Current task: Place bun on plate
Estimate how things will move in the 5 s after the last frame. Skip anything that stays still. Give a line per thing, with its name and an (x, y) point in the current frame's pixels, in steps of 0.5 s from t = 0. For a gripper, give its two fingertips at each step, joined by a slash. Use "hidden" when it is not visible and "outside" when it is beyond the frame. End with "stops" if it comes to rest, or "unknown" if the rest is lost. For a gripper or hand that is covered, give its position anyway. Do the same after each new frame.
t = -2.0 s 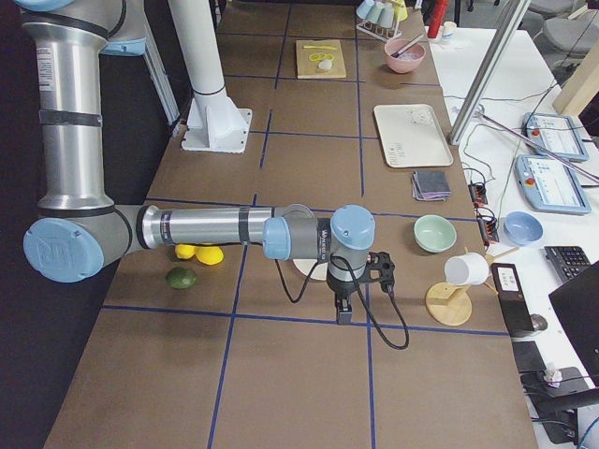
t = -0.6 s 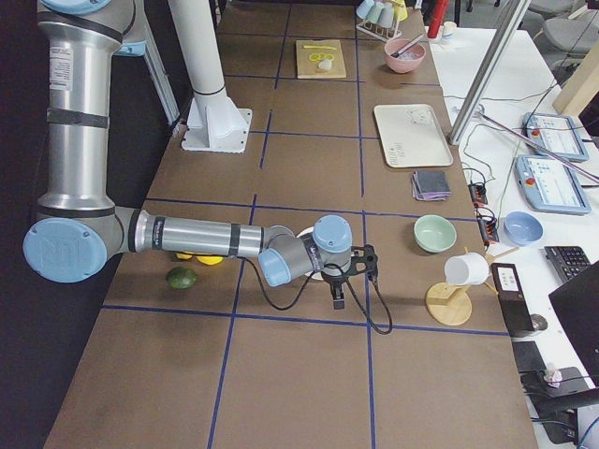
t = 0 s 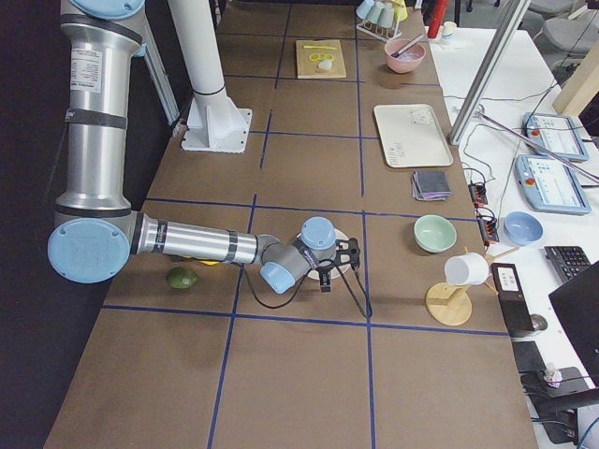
cream round plate: (323, 254) (324, 247) (327, 232) (329, 218) (336, 175) (338, 136) (320, 131) stops
robot's right gripper: (325, 260)/(327, 286) (319, 269)/(320, 287) (320, 273)/(320, 276) (332, 242)/(333, 244) (348, 184)/(348, 185) (341, 151)/(341, 152) (324, 147)/(323, 148) (320, 148)/(320, 150) (331, 134)/(330, 150) (350, 153)/(354, 172) (353, 208)/(364, 231)

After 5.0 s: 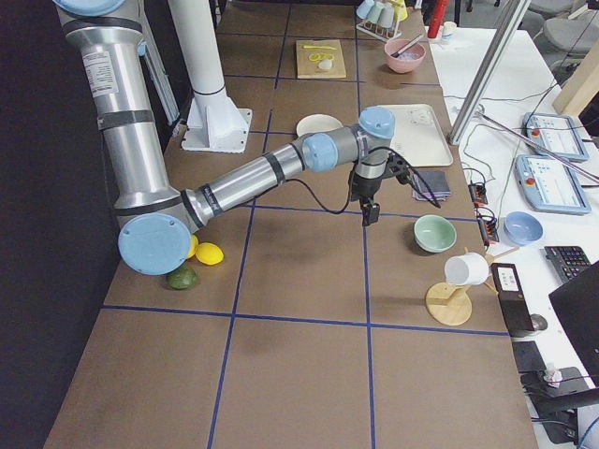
white bun: (325, 65) (325, 65) (325, 65) (325, 65) (325, 65) (325, 65) (325, 64) (324, 63) (329, 70) (333, 85) (329, 122)
robot's left gripper: outside outside outside/(348, 8) (347, 29)/(344, 36) (341, 50)/(336, 59) (334, 58)/(329, 67) (329, 63)/(324, 70) (326, 66)/(324, 68) (331, 63)/(330, 65) (334, 85)/(334, 89) (329, 123)/(329, 127)
robot's right gripper: (354, 202)/(365, 225) (323, 258)/(334, 286) (308, 271)/(317, 302) (310, 268)/(318, 299) stops

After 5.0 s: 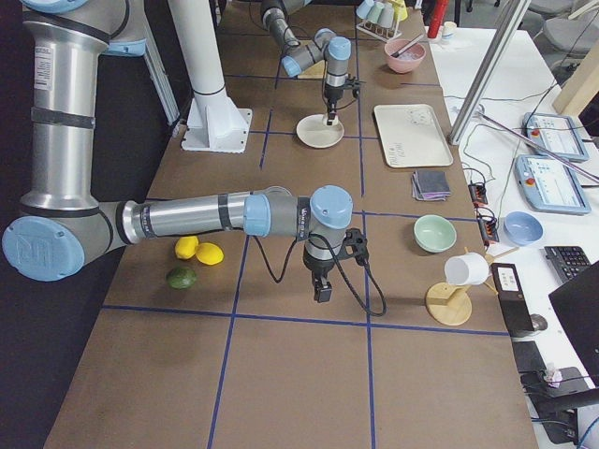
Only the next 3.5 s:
white bun: (330, 121) (320, 130) stops
robot's left gripper: (330, 121)/(330, 125) (319, 131)/(319, 136) (318, 128)/(317, 137) (325, 97)/(322, 108) (337, 48)/(330, 58) (341, 4)/(335, 12) outside outside
robot's right gripper: (310, 267)/(318, 297) (311, 267)/(319, 297) (311, 266)/(319, 297) (311, 267)/(319, 297) (310, 267)/(318, 298) (309, 269)/(316, 299) (301, 279)/(306, 311) (296, 286)/(300, 319)

